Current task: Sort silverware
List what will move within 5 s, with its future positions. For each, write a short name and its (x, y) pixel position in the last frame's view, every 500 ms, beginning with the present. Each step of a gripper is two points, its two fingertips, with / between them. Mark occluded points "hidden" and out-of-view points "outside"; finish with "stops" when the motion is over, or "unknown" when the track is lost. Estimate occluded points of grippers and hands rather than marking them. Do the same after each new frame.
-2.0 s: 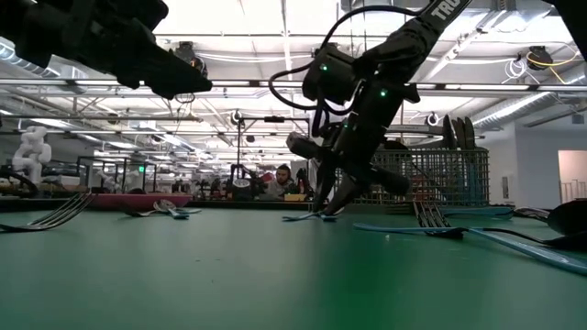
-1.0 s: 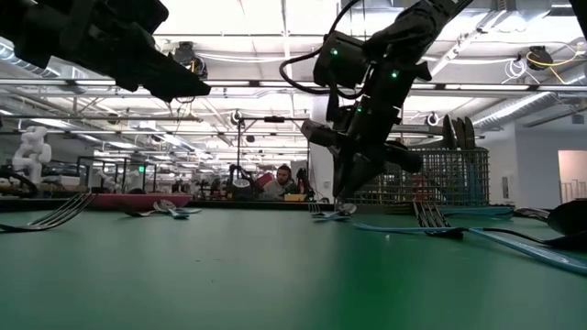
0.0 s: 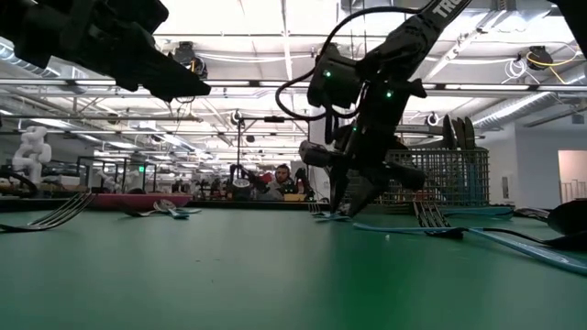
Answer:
blue-handled spoon: (336, 213) (351, 213) (355, 135) (384, 95) (411, 108) (433, 123) (441, 118) (442, 126) (443, 123) (423, 92) (415, 78)
blue-handled fork: (330, 214) (339, 214) (343, 214) stops
robot's right gripper: (336, 224)/(351, 226) (356, 227)/(357, 228) (344, 151)/(345, 151) (381, 90)/(381, 90) (417, 115)/(417, 115) (434, 119)/(434, 119) (441, 116)/(441, 116) (441, 125)/(441, 125) (444, 119)/(444, 119) (428, 96)/(428, 96) (403, 53)/(403, 53)

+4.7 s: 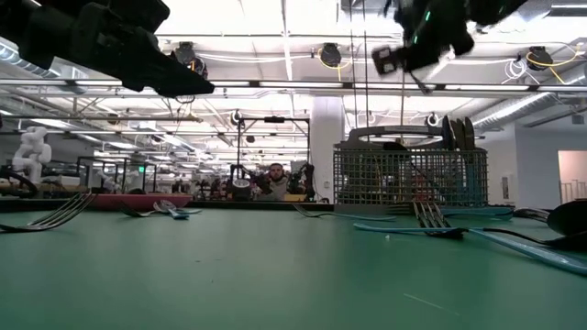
blue-handled spoon: (409, 73) (419, 81) (426, 119) (422, 129) (422, 145) (417, 168) stops
robot's left gripper: (212, 88)/(202, 83) (211, 88)/(201, 82) (219, 80)/(210, 74) (219, 81)/(211, 76) (219, 83)/(210, 78) (217, 88)/(208, 83) (218, 80)/(209, 74) (214, 64)/(200, 54) (212, 49)/(197, 36) (212, 48)/(197, 37) (210, 58)/(194, 45)
robot's right gripper: (406, 71)/(406, 71) (412, 77)/(412, 77) (416, 97)/(416, 97) (413, 119)/(413, 119) (413, 131)/(414, 130) (406, 116)/(417, 116) (369, 77)/(377, 80) (415, 105)/(423, 111) (485, 181)/(495, 180) (490, 203)/(505, 200) (494, 219)/(509, 216)

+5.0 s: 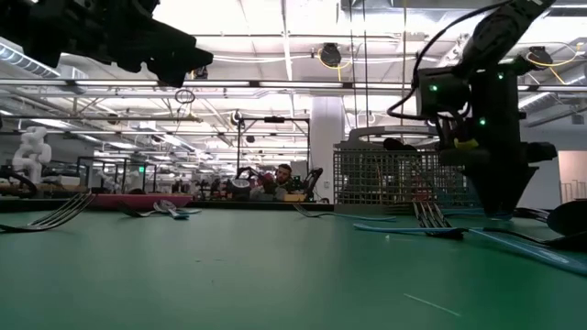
blue-handled spoon: (500, 212) (500, 212) (471, 182) (430, 116) (389, 50) (390, 49) (410, 75) (427, 101) (435, 136) (442, 158) (444, 160)
robot's left gripper: (210, 58)/(194, 45) (209, 56)/(192, 44) (209, 56)/(193, 43) (209, 56)/(193, 43) (209, 56)/(193, 43) (209, 56)/(193, 43) (210, 57)/(194, 46) (207, 70)/(191, 60) (207, 71)/(191, 60) (209, 67)/(195, 57) (211, 62)/(196, 53)
robot's right gripper: (494, 219)/(509, 216) (500, 225)/(501, 225) (454, 190)/(454, 190) (390, 88)/(390, 88) (382, 35)/(382, 35) (396, 46)/(396, 46) (424, 70)/(424, 70) (431, 98)/(431, 98) (447, 123)/(447, 123) (454, 138)/(454, 138) (445, 144)/(439, 144)

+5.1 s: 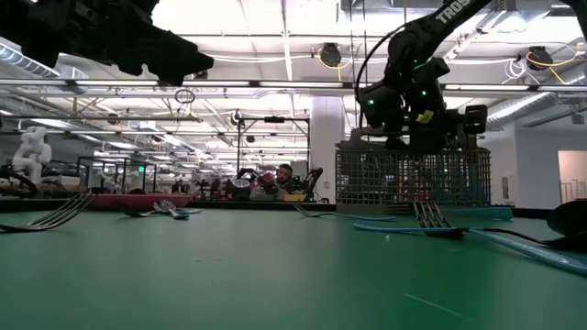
blue-handled spoon: (576, 219) (576, 219) (576, 219) (576, 219) (576, 219) (576, 219) (576, 219) (576, 219) (565, 210) (513, 165) (460, 121)
robot's left gripper: (211, 62)/(196, 53) (211, 62)/(196, 53) (211, 61)/(196, 51) (213, 51)/(198, 40) (204, 43)/(185, 28) (202, 28)/(181, 10) stops
robot's right gripper: (446, 144)/(437, 144) (442, 126)/(429, 125) (426, 86)/(418, 80) (408, 71)/(418, 75) (420, 47)/(436, 55) (535, 100)/(527, 107) outside/(564, 165) outside/(566, 202) outside/(572, 239) outside (465, 146)/(465, 146)

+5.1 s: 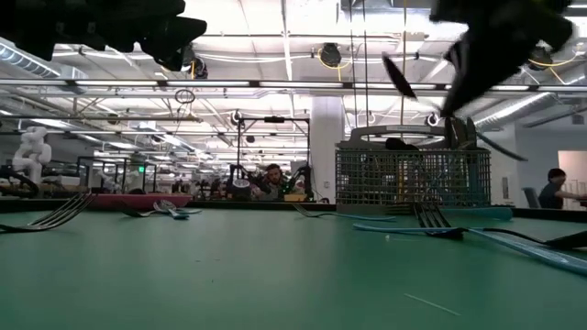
blue-handled spoon: (449, 112) (435, 106) (421, 100) (416, 106) (424, 128) (427, 146) (424, 158) (420, 165) stops
robot's left gripper: (203, 26)/(183, 10) (203, 27)/(183, 11) (203, 29)/(182, 13) (205, 33)/(186, 20) (209, 47)/(192, 36) (209, 47)/(192, 35) (209, 49)/(192, 37) (205, 53)/(188, 39) (191, 54)/(169, 37) stops
robot's right gripper: (442, 115)/(442, 115) (402, 54)/(402, 54) (406, 80)/(406, 80) (416, 106)/(416, 106) (423, 130)/(423, 130) (426, 153)/(426, 153) (419, 150)/(426, 149) (396, 97)/(409, 98) (446, 122)/(458, 122) (466, 141)/(484, 140) (454, 146)/(467, 146)

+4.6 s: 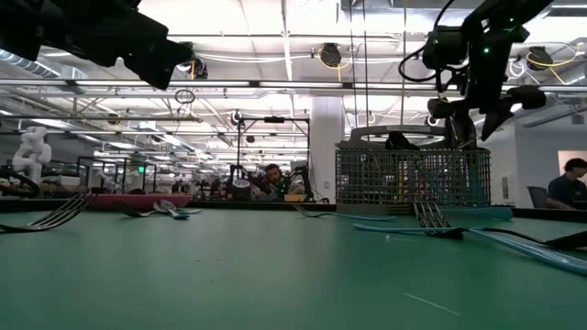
blue-handled spoon: (444, 160) (444, 160) (444, 160) (444, 160) (444, 160) (439, 160) (437, 159) (437, 159) (437, 159) (423, 151) (419, 160)
robot's right gripper: (465, 142)/(481, 140) (458, 147)/(472, 147) (453, 141)/(467, 141) (458, 146)/(471, 146) (465, 146)/(479, 145) (437, 138)/(449, 139) (427, 151)/(439, 152) (421, 143)/(432, 143) (430, 143)/(431, 143) (413, 117)/(413, 117) (414, 129)/(414, 129)

